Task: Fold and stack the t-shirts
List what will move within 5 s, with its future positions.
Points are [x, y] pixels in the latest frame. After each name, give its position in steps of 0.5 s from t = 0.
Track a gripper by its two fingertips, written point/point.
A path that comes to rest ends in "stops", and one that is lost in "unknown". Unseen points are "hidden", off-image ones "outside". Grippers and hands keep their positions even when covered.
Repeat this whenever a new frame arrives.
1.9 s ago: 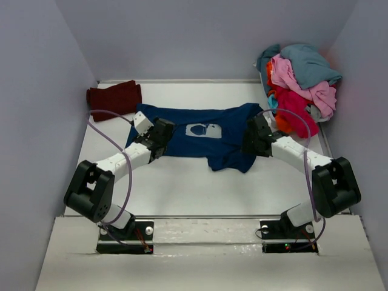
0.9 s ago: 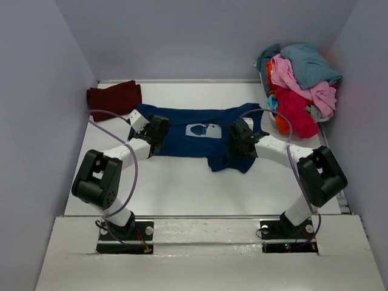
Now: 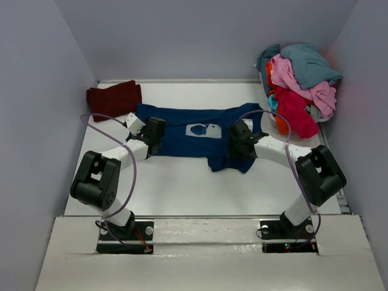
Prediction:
robot's left gripper: [142, 144]/[154, 131] [126, 129]/[142, 119] [117, 147]/[134, 141] [126, 150]/[142, 145] [125, 151]/[142, 144] [123, 149]/[139, 142] [123, 148]/[139, 141] [125, 145]/[141, 137] [122, 146]/[138, 138] [118, 150]/[134, 142] [118, 150]/[133, 142]
robot's right gripper: [232, 154]/[244, 155] [233, 151]/[245, 151] [234, 151]/[246, 152] [233, 151]/[246, 152] [233, 152]/[246, 153] [227, 147]/[240, 147] [229, 149]/[242, 149] [229, 147]/[242, 148] [232, 150]/[245, 150] [234, 158]/[247, 158] [231, 156]/[241, 157]

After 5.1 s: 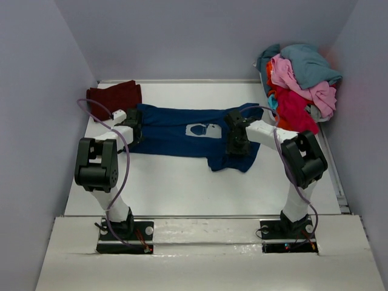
dark blue t-shirt: [198, 133] [198, 133] [196, 134] [196, 133] [197, 141] [201, 163] [183, 143] [181, 109] [179, 126] [186, 135] [186, 140]
robot's left gripper: [118, 150]/[133, 141] [126, 146]/[131, 143] [129, 145]/[129, 145] [126, 140]/[126, 140] [114, 123]/[114, 123] [101, 139]/[101, 139] [85, 111]/[85, 111] [45, 63]/[45, 63] [40, 83]/[40, 83] [70, 73]/[70, 73] [116, 89]/[116, 89]
robot's right gripper: [231, 156]/[241, 156] [235, 155]/[236, 155] [237, 151]/[237, 151] [244, 146]/[244, 146] [266, 129]/[266, 129] [290, 152]/[290, 152] [288, 113]/[288, 113] [320, 71]/[320, 71] [343, 82]/[343, 82] [343, 55]/[343, 55] [249, 82]/[249, 82]

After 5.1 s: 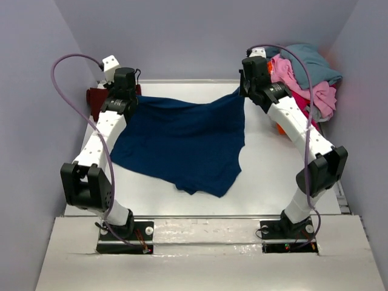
robot's left gripper: [119, 91]/[119, 91] [136, 94]/[136, 94] [127, 91]/[142, 84] [126, 112]/[143, 105] [122, 137]/[138, 128] [120, 155]/[136, 145] [121, 157]/[136, 147] [131, 151]/[131, 151] stops
robot's right gripper: [247, 86]/[247, 86] [242, 91]/[242, 91] [240, 86]/[253, 90] [228, 107]/[243, 109] [233, 146]/[239, 146] [223, 165]/[228, 165] [213, 172]/[217, 171] [223, 178]/[226, 178] [220, 173]/[227, 173] [214, 178]/[227, 178] [218, 190]/[231, 188]

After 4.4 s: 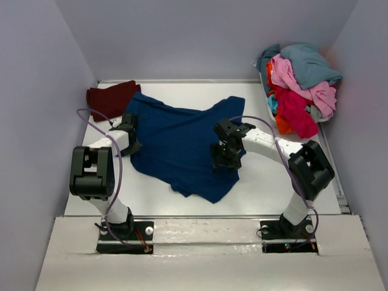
dark blue t-shirt: [185, 147] [185, 147] [185, 147] [186, 148] [188, 149] [190, 151] [192, 154] stops
robot's left gripper: [133, 153]/[133, 153] [133, 153]/[133, 153] [133, 153]/[133, 153] [133, 154]/[133, 154] [136, 159]/[136, 159] [144, 166]/[144, 166] [148, 175]/[148, 175] [140, 168]/[153, 163] [138, 151]/[152, 146] [140, 134]/[152, 129] [139, 132]/[151, 127]
robot's right gripper: [213, 174]/[227, 173] [218, 188]/[231, 187] [219, 193]/[230, 192] [219, 186]/[219, 186] [227, 186]/[227, 186] [237, 177]/[237, 177] [242, 187]/[242, 187] [234, 179]/[249, 182] [226, 160]/[239, 162] [219, 141]/[227, 142] [222, 142]/[227, 143]

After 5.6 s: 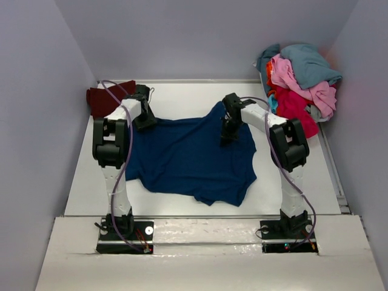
robot's left gripper: [143, 132]/[153, 128] [144, 129]/[154, 125] [144, 123]/[154, 119] [144, 120]/[154, 115] [145, 119]/[155, 115] [145, 121]/[155, 117] [146, 121]/[155, 117] [148, 117]/[157, 113] [146, 114]/[156, 110] [138, 100]/[151, 95] [138, 146]/[151, 142]
robot's right gripper: [221, 146]/[221, 146] [225, 123]/[225, 123] [231, 122]/[231, 122] [235, 120]/[236, 120] [242, 122]/[242, 122] [246, 124]/[247, 124] [244, 126]/[244, 126] [243, 122]/[244, 122] [242, 115]/[250, 118] [248, 100]/[258, 104] [242, 153]/[253, 154]

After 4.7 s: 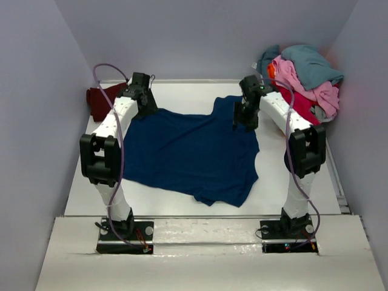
dark blue t-shirt: [191, 152] [191, 152] [191, 152] [191, 150] [190, 148] [189, 145] stops
robot's left gripper: [139, 118]/[152, 113] [139, 146]/[152, 141] [142, 147]/[154, 142] [145, 143]/[157, 139] [144, 140]/[157, 136] [143, 140]/[155, 134] [143, 135]/[155, 129] [137, 126]/[151, 121] [137, 131]/[151, 126] [140, 112]/[153, 107] [141, 117]/[153, 111]
robot's right gripper: [235, 129]/[246, 131] [242, 152]/[253, 154] [237, 155]/[247, 157] [234, 153]/[244, 156] [232, 150]/[242, 153] [231, 131]/[241, 134] [237, 125]/[247, 128] [243, 122]/[253, 125] [233, 144]/[242, 145] [226, 111]/[236, 113] [234, 114]/[243, 117]

